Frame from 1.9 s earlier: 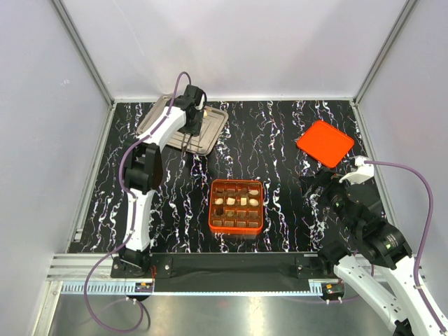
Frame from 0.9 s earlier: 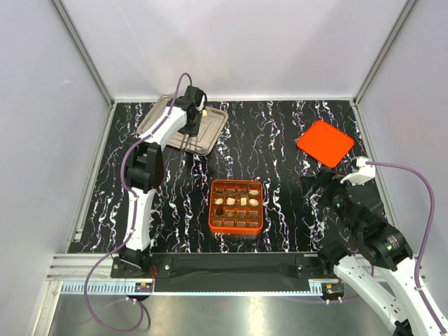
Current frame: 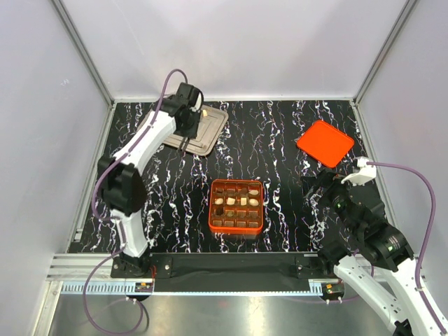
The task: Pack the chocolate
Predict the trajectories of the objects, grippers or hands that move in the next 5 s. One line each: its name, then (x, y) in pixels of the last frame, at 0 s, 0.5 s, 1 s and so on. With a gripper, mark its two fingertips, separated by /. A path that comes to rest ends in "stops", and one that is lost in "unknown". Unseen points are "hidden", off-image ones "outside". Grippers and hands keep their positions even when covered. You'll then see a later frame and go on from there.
metal tongs: (188, 133) (211, 183) (211, 219) (215, 220) (216, 218) (222, 195) (210, 143) (195, 113) (197, 113) (197, 119) (196, 125)
robot's left gripper: (186, 136)/(193, 137) (206, 183)/(212, 187) (205, 219)/(211, 224) (210, 220)/(216, 225) (209, 219)/(217, 225) (215, 195)/(224, 202) (202, 141)/(214, 146) (187, 114)/(200, 116) (190, 118)/(202, 120) (192, 124)/(202, 125) (193, 124)/(201, 125)
robot's right gripper: (303, 177)/(326, 182) (308, 178)/(330, 183) (308, 179)/(330, 184) (311, 180)/(333, 186) (313, 179)/(335, 185) (313, 179)/(335, 185) (310, 179)/(333, 184) (306, 176)/(328, 181) (303, 174)/(325, 178) (300, 172)/(322, 177) (300, 172)/(322, 176)

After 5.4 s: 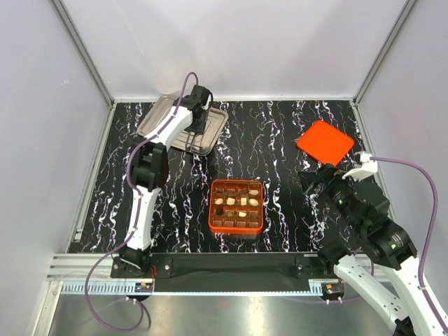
metal tongs: (195, 132) (194, 133) (194, 135) (194, 136) (193, 134) (194, 128) (192, 131) (192, 138) (196, 139) stops
robot's left gripper: (189, 131)/(197, 133) (188, 131)/(197, 133) (188, 129)/(197, 132) (189, 133)/(197, 135) (189, 131)/(195, 133) (188, 132)/(195, 135) (185, 136)/(192, 139) (182, 145)/(190, 148) (187, 147)/(195, 150) stops

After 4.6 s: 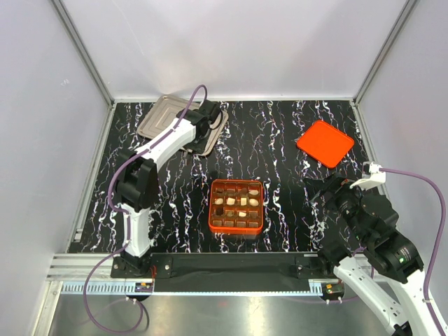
metal tongs: (197, 141) (197, 137) (208, 161) (223, 195) (231, 212) (232, 216) (233, 210) (192, 180) (165, 186) (155, 196) (151, 201)
robot's left gripper: (187, 149)/(195, 152) (188, 146)/(194, 148) (194, 146)/(201, 149) (218, 193)/(224, 197) (226, 212)/(232, 217) (227, 215)/(233, 221) (227, 210)/(235, 216) (183, 172)/(194, 175) (151, 178)/(161, 179) (152, 184)/(163, 184) (149, 190)/(166, 190)
robot's right gripper: (306, 178)/(327, 183) (306, 178)/(327, 183) (306, 178)/(328, 182) (312, 180)/(334, 185) (316, 181)/(338, 187) (317, 181)/(339, 187) (319, 181)/(341, 187) (319, 181)/(341, 187) (319, 185)/(340, 189) stops

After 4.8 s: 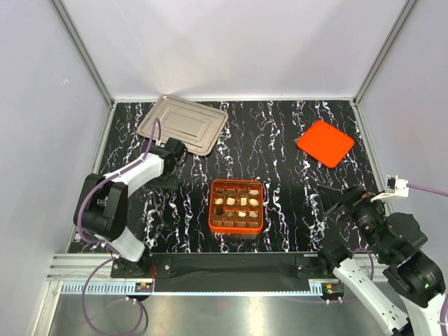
orange square lid: (325, 144) (325, 144) (325, 144) (325, 144) (325, 144) (325, 144) (325, 144) (325, 144) (318, 152) (299, 94) (290, 56)
robot's left gripper: (152, 189)/(166, 190) (145, 188)/(166, 189) (154, 161)/(179, 159) (177, 174)/(198, 175) (174, 177)/(196, 181) (174, 179)/(196, 183) (176, 179)/(198, 185) (176, 179)/(197, 184) (176, 162)/(199, 167) (186, 123)/(205, 124) (217, 89)/(220, 83)
robot's right gripper: (319, 186)/(339, 189) (318, 185)/(339, 189) (300, 169)/(323, 176) (285, 129)/(304, 134) (302, 114)/(310, 117) (303, 131)/(310, 134) (299, 136)/(305, 139) (298, 137)/(302, 140) (292, 146)/(292, 146) (288, 96)/(288, 96) (288, 63)/(288, 63)

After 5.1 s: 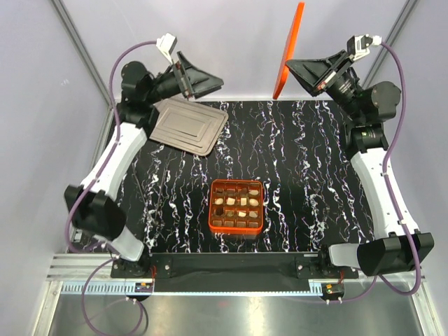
orange square lid: (288, 50) (276, 48) (271, 46) (264, 64) (256, 69) (259, 98) (260, 136) (252, 164) (238, 184) (233, 193) (232, 195)
robot's left gripper: (220, 85)/(222, 80) (255, 76)/(255, 71) (261, 77)/(256, 71) (255, 86)/(251, 80) (234, 82)/(231, 78) (232, 94)/(231, 93) (219, 130)/(220, 125) (182, 149)/(193, 145) (187, 183)/(199, 179) (192, 189)/(204, 186) (201, 195)/(213, 192)
robot's right gripper: (288, 62)/(288, 62) (282, 64)/(282, 64) (280, 65)/(280, 65) (274, 83)/(274, 83) (272, 92)/(272, 92) (268, 109)/(270, 113) (268, 136)/(268, 136) (259, 163)/(259, 163) (241, 187)/(241, 188) (239, 190)/(239, 190) (238, 193)/(239, 193)

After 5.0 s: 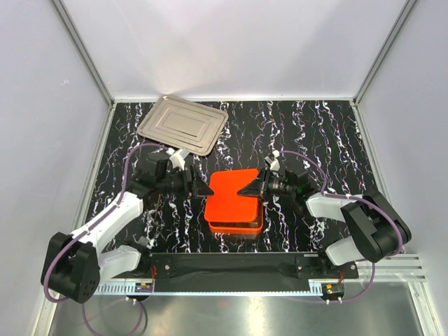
orange square lid: (232, 195) (232, 198) (234, 200) (240, 200) (248, 200) stops
orange chocolate box with compartments: (236, 207) (236, 207) (237, 207) (243, 207) (250, 206) stops
robot's left gripper: (201, 195)/(213, 192) (202, 197)/(214, 194) (207, 202)/(218, 199) (208, 204)/(220, 201) (212, 204)/(224, 201) (218, 201)/(230, 199) (224, 195)/(236, 194) (227, 196)/(239, 195) (224, 195)/(238, 194) (223, 184)/(238, 184) (228, 198)/(241, 197)
robot's right gripper: (238, 193)/(239, 193) (239, 195)/(239, 196) (241, 198)/(243, 200) (251, 198)/(257, 200) (259, 197)/(268, 199) (269, 197)/(282, 200) (271, 197)/(284, 201) (270, 199)/(279, 202) (268, 197)/(278, 200) (272, 195)/(286, 199) (262, 175)/(262, 175)

